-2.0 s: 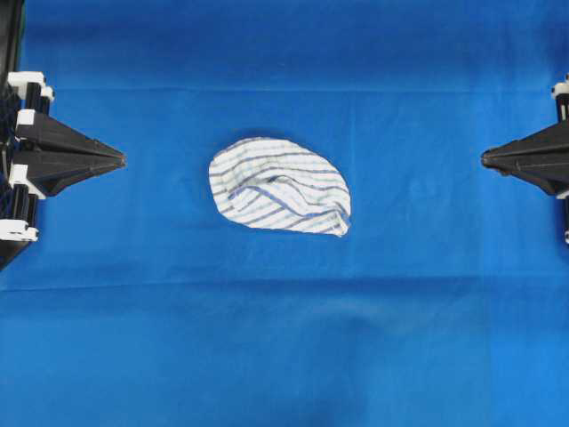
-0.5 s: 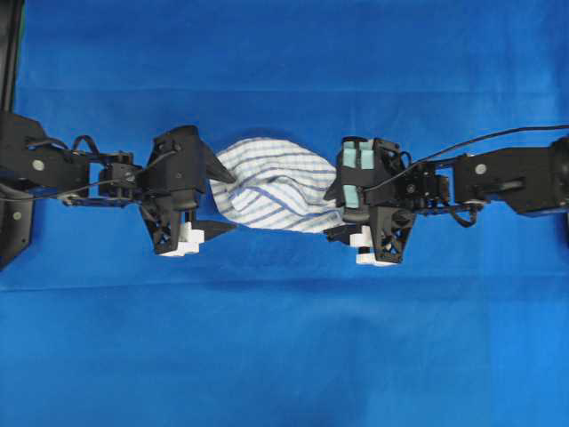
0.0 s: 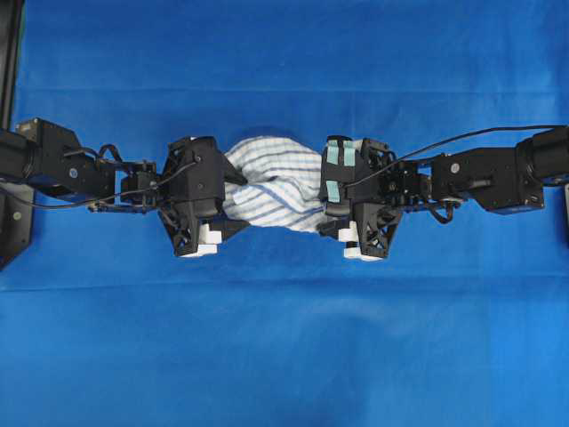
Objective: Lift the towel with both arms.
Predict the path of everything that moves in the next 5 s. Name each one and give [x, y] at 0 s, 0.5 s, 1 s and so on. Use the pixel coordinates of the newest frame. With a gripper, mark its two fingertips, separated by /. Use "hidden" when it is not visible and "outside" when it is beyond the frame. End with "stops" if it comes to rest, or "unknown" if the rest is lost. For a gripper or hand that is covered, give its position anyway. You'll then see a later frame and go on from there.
blue-striped white towel: [278, 186] [275, 183] [274, 166] [278, 117] [282, 93] [291, 127] [285, 181] [281, 217] stops
robot's left gripper: [247, 185]/[247, 234] [243, 203]/[243, 211] [245, 183]/[244, 192] [235, 131]/[235, 142] [234, 105]/[234, 118] [232, 60]/[229, 157] [232, 96]/[229, 180] [242, 175]/[236, 241] [253, 224]/[243, 281] [259, 229]/[249, 283] [251, 252]/[250, 258]
robot's right gripper: [322, 236]/[323, 186] [322, 218]/[323, 200] [327, 188]/[329, 166] [357, 134]/[359, 104] [368, 112]/[369, 78] [366, 139]/[370, 44] [358, 165]/[360, 86] [333, 244]/[331, 182] [326, 284]/[324, 230] [328, 296]/[326, 244] [327, 279]/[326, 260]

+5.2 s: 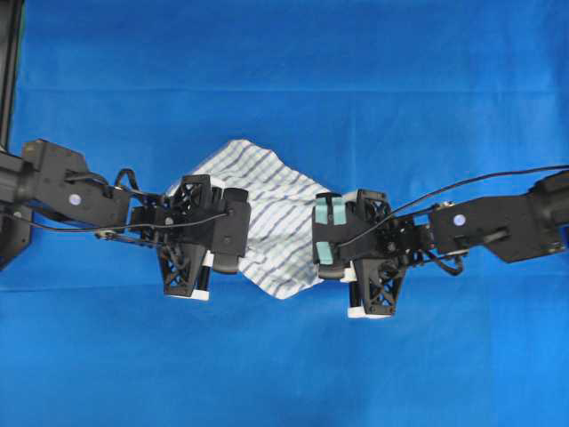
blue-striped white towel: [276, 216] [286, 226] [279, 157] [282, 165] [284, 175] [287, 182] [288, 173] [288, 173] [288, 173] [288, 172] [286, 167]
robot's left gripper: [246, 250]/[245, 256] [242, 218]/[241, 225] [218, 136]/[218, 145] [207, 88]/[207, 97] [208, 77]/[208, 89] [191, 41]/[192, 135] [225, 133]/[222, 207] [234, 187]/[230, 249] [247, 205]/[243, 260] [249, 219]/[247, 253] [240, 230]/[240, 235]
robot's right gripper: [324, 277]/[323, 258] [324, 234]/[325, 212] [341, 144]/[344, 116] [346, 87]/[351, 54] [348, 88]/[353, 54] [348, 120]/[360, 31] [345, 198]/[353, 131] [337, 231]/[341, 175] [327, 234]/[331, 184] [325, 222]/[330, 183] [327, 206]/[329, 189]

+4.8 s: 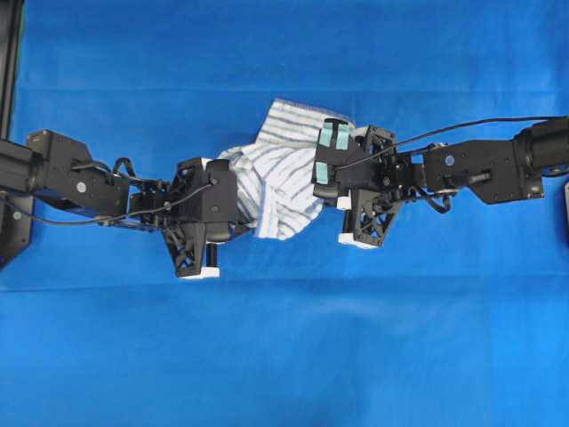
blue-striped white towel: [288, 170] [282, 162] [272, 146] [258, 104] [258, 92] [258, 106] [285, 194] stops
robot's left gripper: [241, 233]/[240, 237] [232, 210]/[231, 215] [193, 128]/[193, 135] [164, 63]/[164, 72] [156, 39]/[156, 48] [153, 12]/[153, 88] [196, 76]/[194, 164] [243, 165]/[237, 235] [253, 208]/[246, 266] [250, 222]/[244, 273] [242, 242]/[242, 249]
robot's right gripper: [327, 207]/[329, 191] [328, 187]/[331, 169] [336, 133]/[341, 110] [335, 75]/[342, 47] [337, 68]/[343, 37] [333, 101]/[349, 3] [329, 142]/[342, 63] [332, 207]/[341, 146] [334, 244]/[338, 192] [332, 254]/[336, 205] [331, 228]/[333, 211]

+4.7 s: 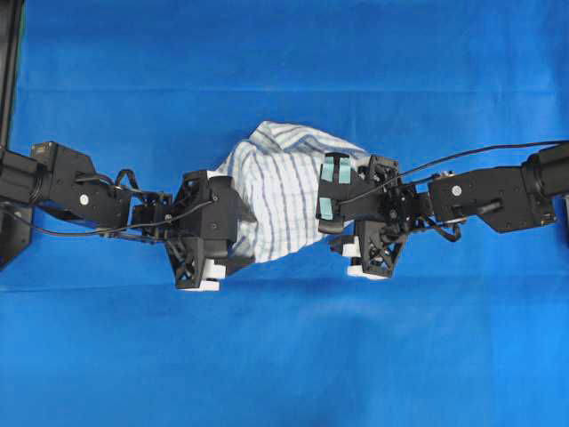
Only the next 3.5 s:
blue-striped white towel: [287, 193] [286, 188] [282, 185] [267, 184] [241, 126] [234, 110] [233, 107] [276, 197]
robot's left gripper: [249, 225]/[244, 269] [241, 242]/[240, 249] [239, 231]/[238, 239] [215, 184]/[214, 194] [184, 111]/[183, 122] [157, 70]/[157, 83] [160, 48]/[158, 97] [149, 18]/[145, 127]
robot's right gripper: [332, 253]/[335, 205] [330, 227]/[332, 211] [319, 207]/[322, 189] [312, 153]/[316, 130] [311, 86]/[316, 55] [315, 63]/[321, 30] [313, 80]/[324, 14] [310, 92]/outside

